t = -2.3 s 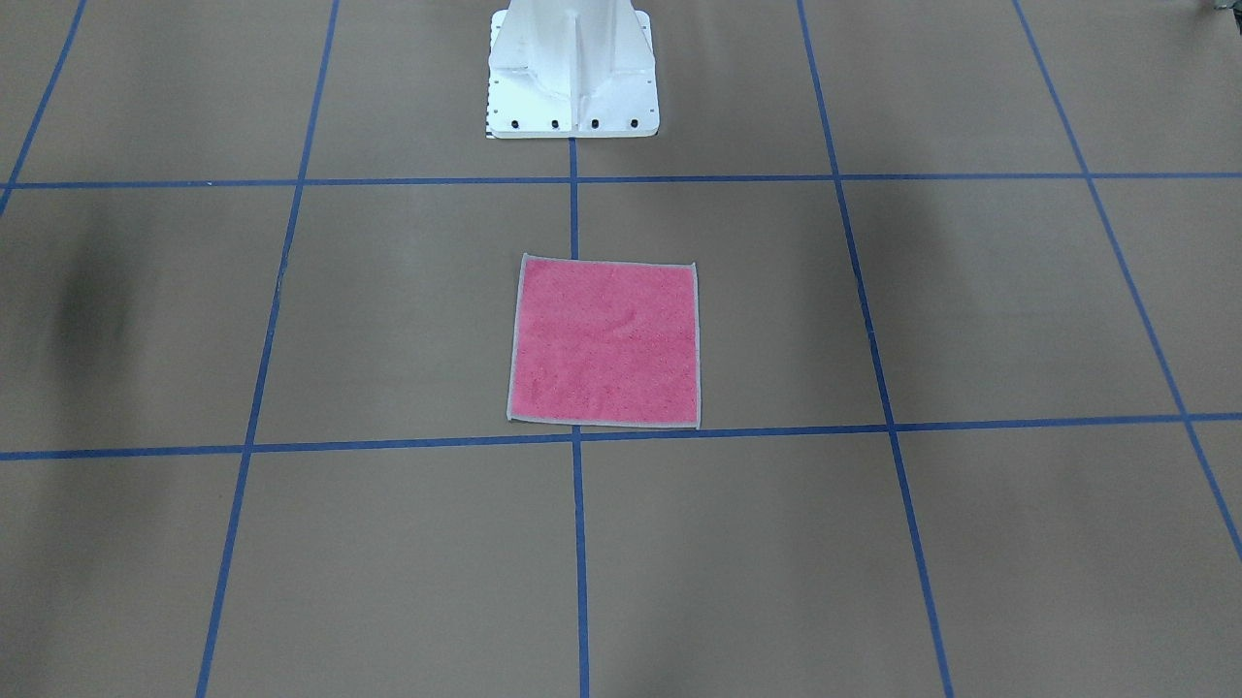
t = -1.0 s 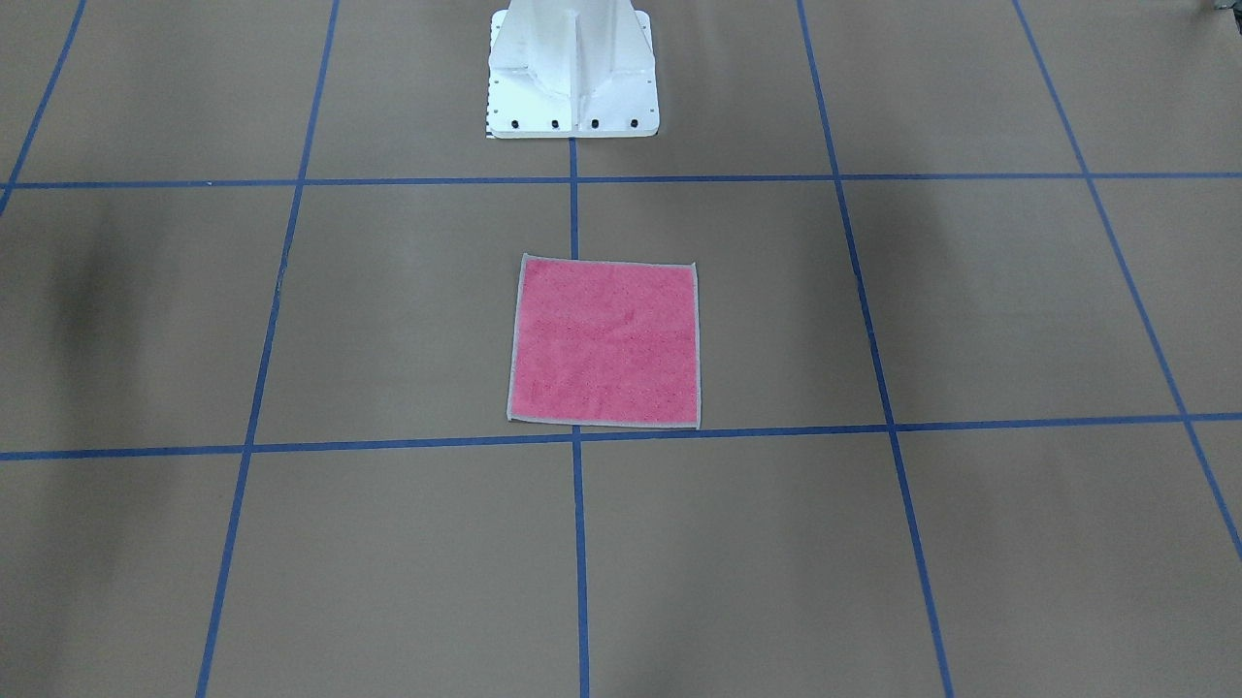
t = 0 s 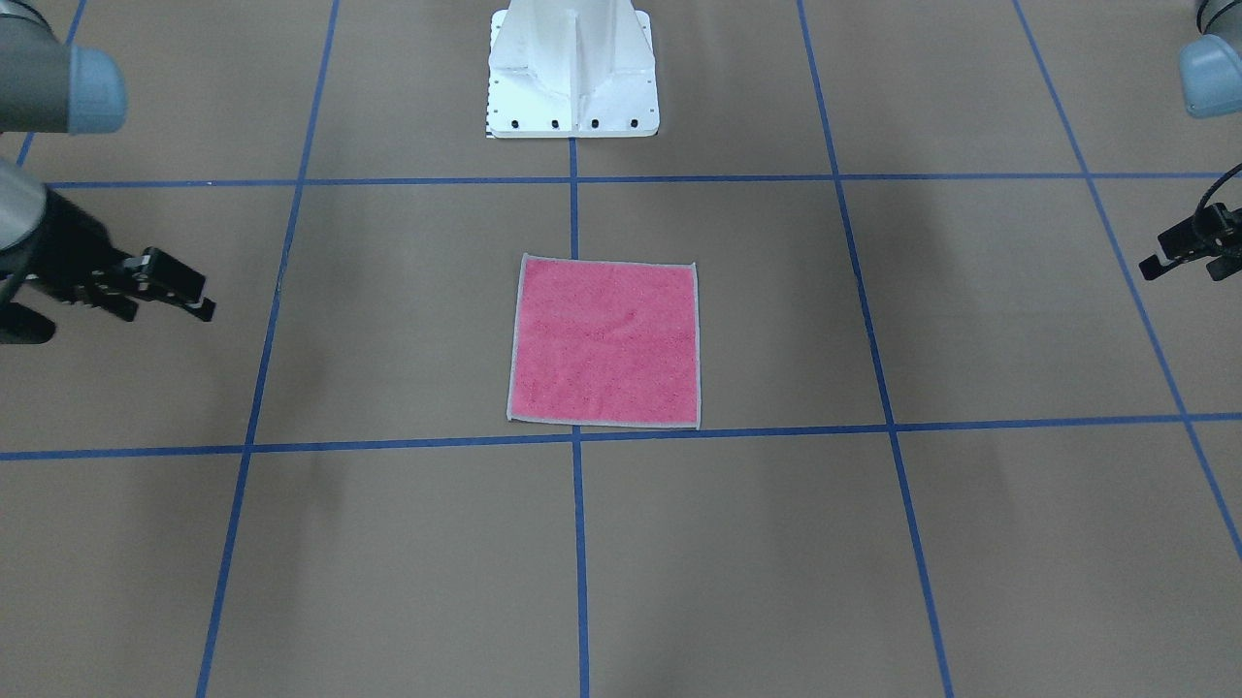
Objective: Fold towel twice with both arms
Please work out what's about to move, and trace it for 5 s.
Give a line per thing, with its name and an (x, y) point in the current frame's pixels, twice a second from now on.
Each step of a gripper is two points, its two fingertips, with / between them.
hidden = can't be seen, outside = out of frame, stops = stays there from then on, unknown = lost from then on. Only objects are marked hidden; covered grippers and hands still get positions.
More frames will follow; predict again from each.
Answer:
robot's left gripper: (1200, 276)/(1138, 274) (1124, 287)/(1066, 290) (1052, 292)/(995, 298) (988, 299)/(932, 307) (973, 298)/(917, 307) stops
robot's right gripper: (235, 309)/(165, 306) (427, 269)/(370, 252) (527, 258)/(478, 237) (545, 266)/(504, 244) (543, 267)/(505, 246) (550, 274)/(518, 254) (547, 275)/(518, 257) (542, 271)/(522, 259) (540, 271)/(521, 260) stops

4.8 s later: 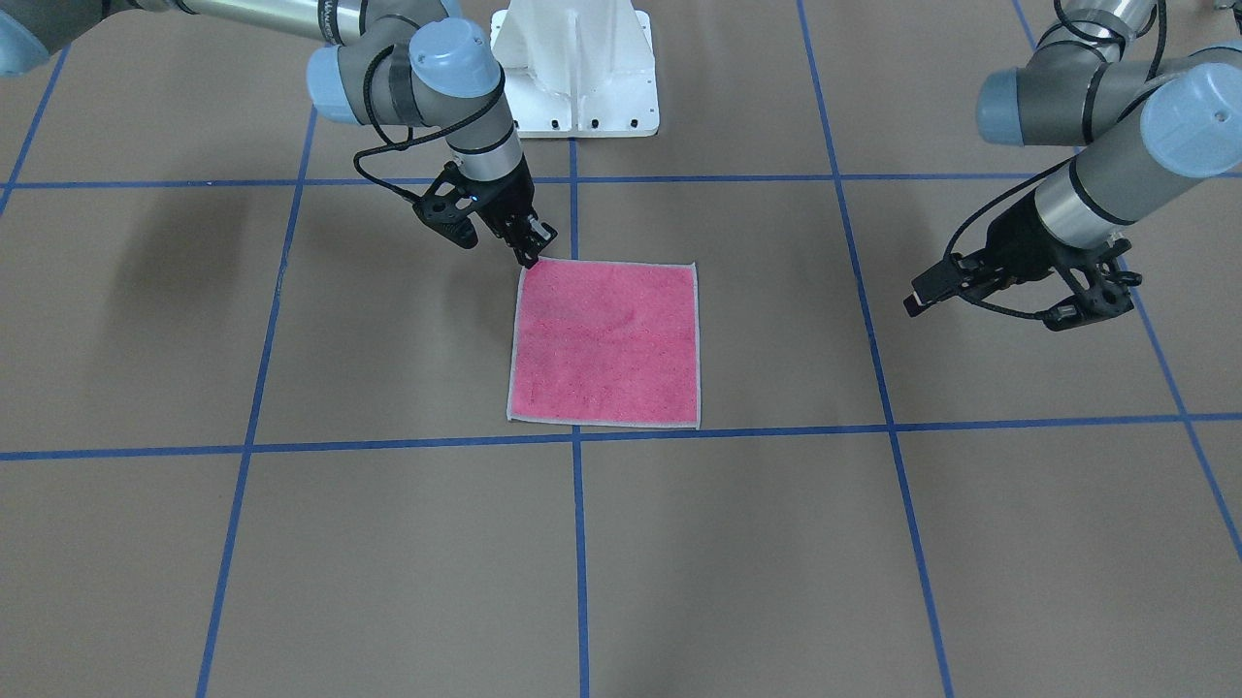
robot's left gripper: (965, 299)/(909, 309) (965, 299)/(909, 310) (942, 302)/(886, 315) (858, 302)/(802, 319) (753, 277)/(702, 297) (707, 252)/(663, 270) (687, 245)/(659, 257) (675, 244)/(658, 251) (670, 243)/(659, 247) (663, 244)/(663, 244) (654, 238)/(654, 238)
robot's right gripper: (533, 266)/(528, 263) (530, 264)/(530, 264) (522, 262)/(522, 262) (508, 261)/(508, 261) (497, 258)/(497, 258) (501, 252)/(501, 251) stops

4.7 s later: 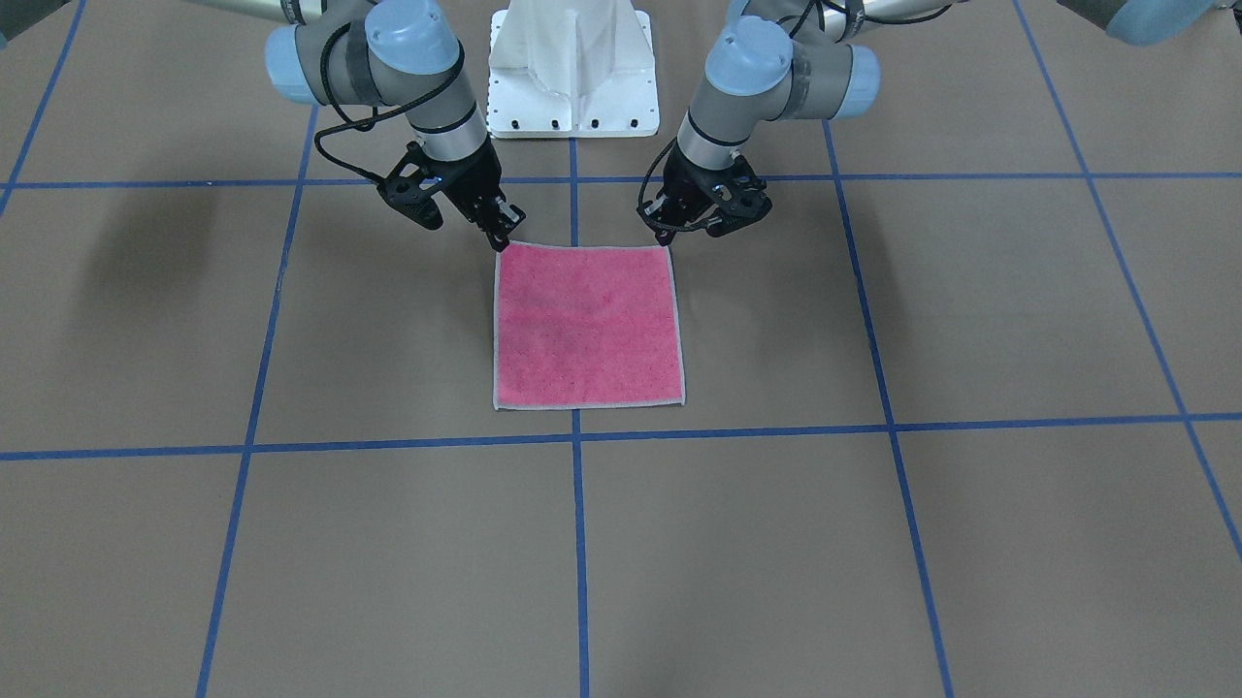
pink and grey towel: (588, 328) (588, 338) (588, 348) (590, 356) stops
robot's left gripper: (661, 241)/(661, 241) (654, 248)/(654, 248) (661, 296)/(661, 296) (673, 332)/(673, 332) (683, 353)/(683, 353) (681, 361)/(681, 361) (680, 365)/(680, 365) (684, 371)/(684, 371) (702, 368)/(673, 386) (711, 370)/(675, 392) (713, 372)/(678, 395)
robot's right gripper: (503, 248)/(503, 248) (502, 257)/(501, 257) (497, 298)/(497, 298) (501, 328)/(501, 328) (508, 344)/(508, 344) (505, 364)/(505, 364) (506, 374)/(506, 373) (505, 385)/(495, 377) (518, 397)/(477, 360) (524, 369)/(483, 330) (524, 333)/(495, 304)

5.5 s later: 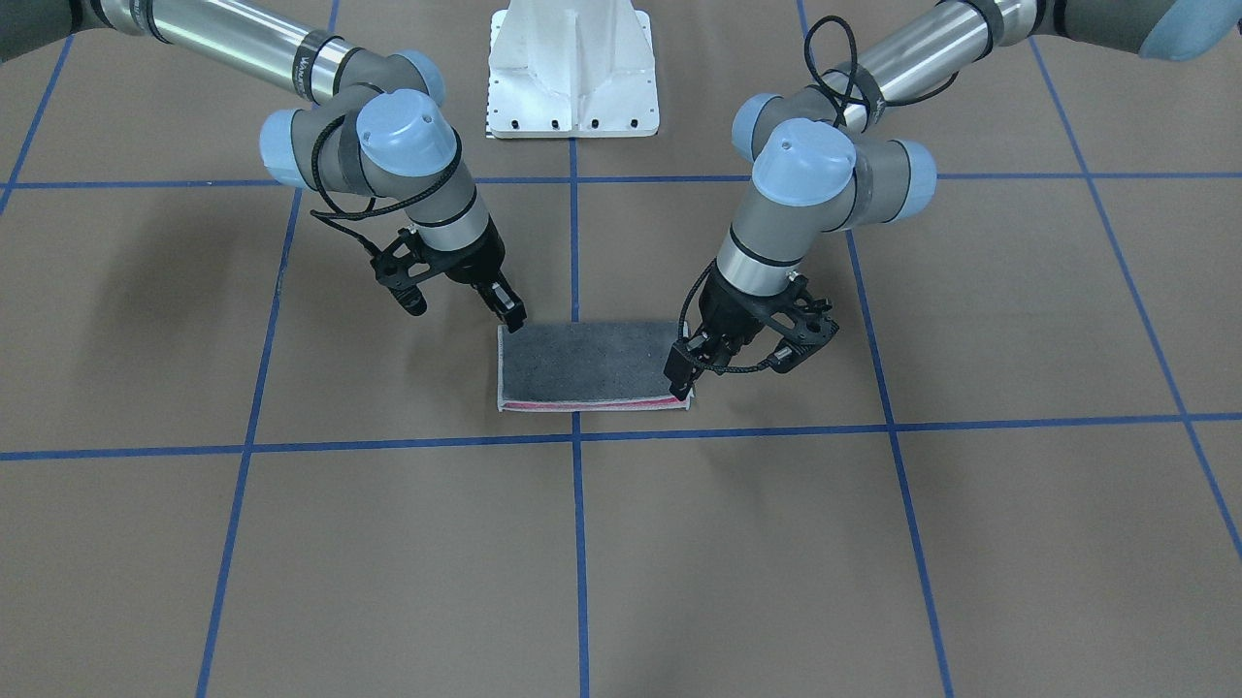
pink and grey towel: (594, 364) (594, 364) (594, 364) (593, 363) (592, 358) (590, 352) (587, 338) (596, 310) (611, 278) stops
robot's left gripper: (714, 372)/(678, 395) (713, 372)/(677, 395) (713, 371)/(677, 394) (715, 370)/(679, 393) (716, 370)/(680, 393) (712, 366)/(676, 389) (700, 343)/(663, 363) (705, 321)/(668, 340) (707, 314)/(671, 333) (710, 304)/(673, 323) (702, 238)/(674, 258)
robot's right gripper: (517, 330)/(499, 309) (514, 333)/(500, 313) (511, 336)/(499, 319) (508, 329)/(507, 328) (510, 327)/(510, 327) (514, 307)/(514, 307) (536, 252)/(536, 252) (572, 212)/(572, 211) (598, 190)/(598, 190) (601, 200)/(594, 192) (556, 267)/(522, 227)

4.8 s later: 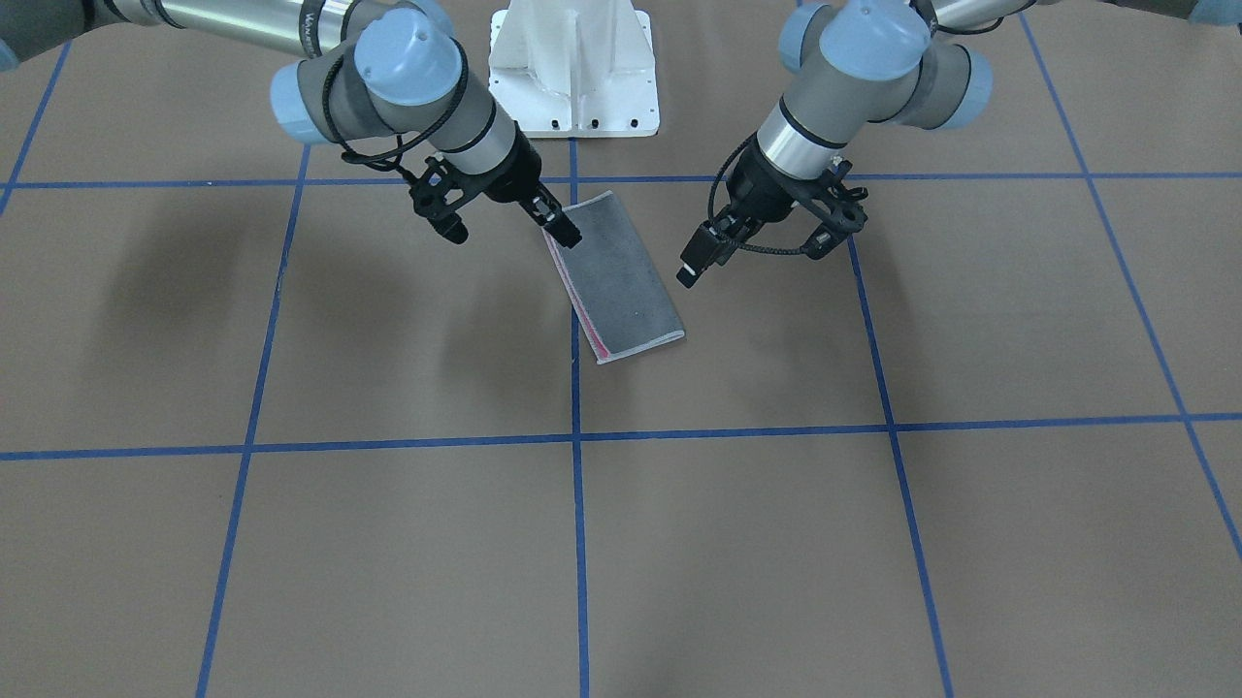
pink and grey towel: (611, 277) (611, 277) (611, 277) (611, 277) (611, 277) (611, 277) (611, 279) (611, 282) (614, 286) (622, 296) (630, 307)
robot's left gripper: (715, 263)/(683, 283) (674, 206)/(652, 222) (647, 180)/(625, 193) (629, 181)/(608, 193) (622, 189)/(601, 200) (617, 193)/(599, 203) (612, 191)/(600, 197) (606, 191)/(606, 191) (612, 198)/(612, 198) (642, 223)/(642, 223) (686, 237)/(686, 237)
robot's right gripper: (576, 241)/(551, 212) (516, 315)/(479, 271) (489, 350)/(450, 307) stops

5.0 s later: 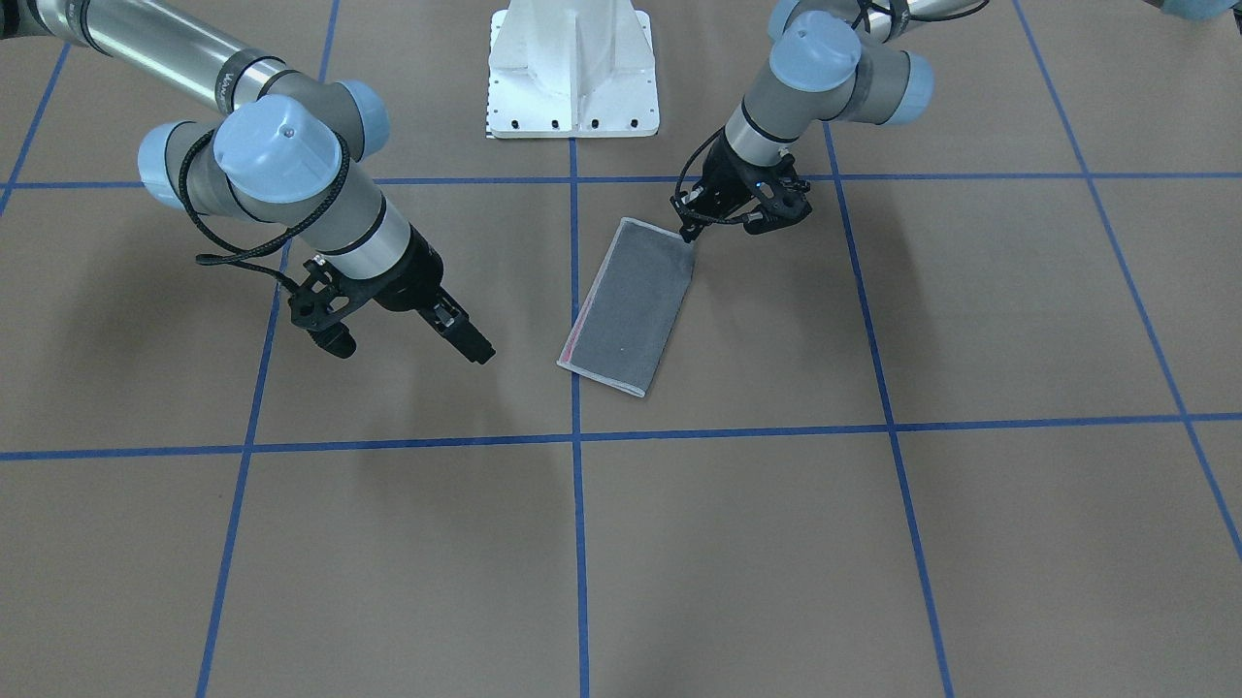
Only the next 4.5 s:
pink and grey towel: (631, 306) (626, 320) (622, 333) (618, 347) (615, 361) (611, 373) (608, 382) (606, 390) stops
robot's left gripper: (684, 237)/(684, 237) (692, 244)/(692, 244) (656, 275)/(656, 275) (611, 316)/(611, 316) (596, 345)/(596, 345) (591, 352)/(591, 352) (582, 372)/(582, 372) (571, 401)/(571, 401) (581, 405)/(539, 423) (616, 381)/(557, 404)
robot's right gripper: (487, 358)/(448, 315) (482, 362)/(444, 318) (414, 387)/(375, 341) (368, 404)/(329, 358) (363, 411)/(324, 364) (363, 412)/(324, 366) (362, 412)/(324, 365) (363, 411)/(324, 365) (368, 408)/(329, 363) (422, 409)/(381, 365)

